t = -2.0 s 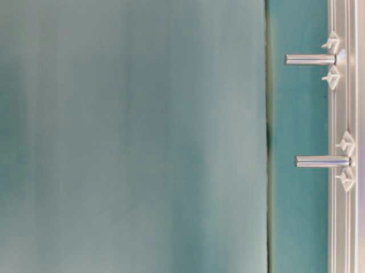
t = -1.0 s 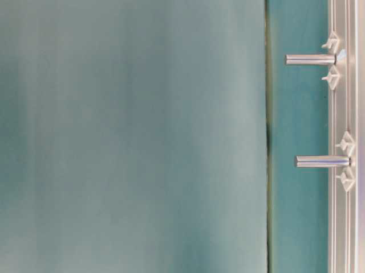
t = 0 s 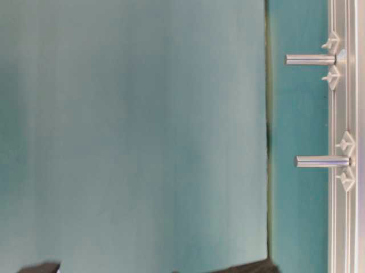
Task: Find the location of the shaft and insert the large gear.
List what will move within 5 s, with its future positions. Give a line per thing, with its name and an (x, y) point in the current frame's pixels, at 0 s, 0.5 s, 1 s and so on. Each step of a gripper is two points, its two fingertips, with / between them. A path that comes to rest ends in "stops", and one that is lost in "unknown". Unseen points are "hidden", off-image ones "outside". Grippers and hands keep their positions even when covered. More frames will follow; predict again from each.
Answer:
black robot gripper: (277, 270)/(273, 265) (324, 245)/(319, 239) (364, 224)/(364, 219) (364, 216)/(364, 210) (364, 214)/(364, 203) (364, 217)/(364, 199) (364, 219)/(364, 197) (364, 219)/(364, 198) outside outside outside

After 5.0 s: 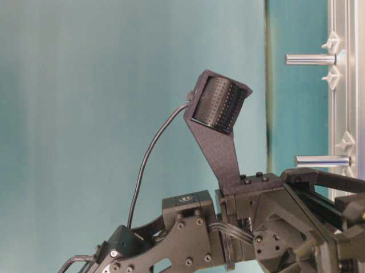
large blue gear: hidden hidden hidden hidden (323, 149) (271, 110) (258, 79) (269, 65) (278, 60) (283, 57) (284, 57)
black robot gripper: outside outside outside outside (322, 153)/(309, 150) (268, 113)/(260, 112) (255, 80)/(249, 82) (267, 66)/(261, 68) (278, 59)/(270, 62) (283, 57)/(275, 60) (283, 57)/(276, 59)

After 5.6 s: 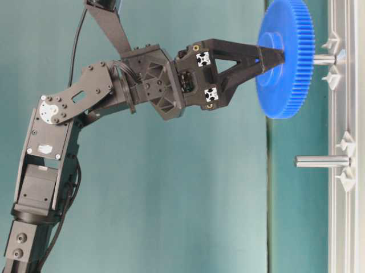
large blue gear: (285, 57) (285, 57) (285, 57) (287, 57) (317, 57) (324, 57) stops
black robot gripper: (284, 56)/(277, 59) (284, 57)/(277, 60) (284, 57)/(277, 59) (284, 56)/(277, 59) (283, 56)/(272, 61) (282, 56)/(270, 61) (283, 54)/(271, 60) (269, 54)/(259, 59) (246, 55)/(239, 60) (228, 56)/(223, 60) (229, 57)/(223, 60)

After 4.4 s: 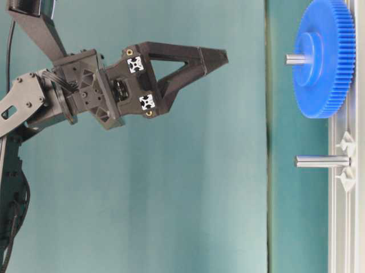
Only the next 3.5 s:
black robot gripper: (228, 56)/(222, 60) (228, 57)/(223, 60) (229, 57)/(224, 60) (223, 56)/(219, 59) (217, 54)/(213, 58) (217, 56)/(213, 59) (220, 58)/(216, 61) (222, 58)/(217, 61)

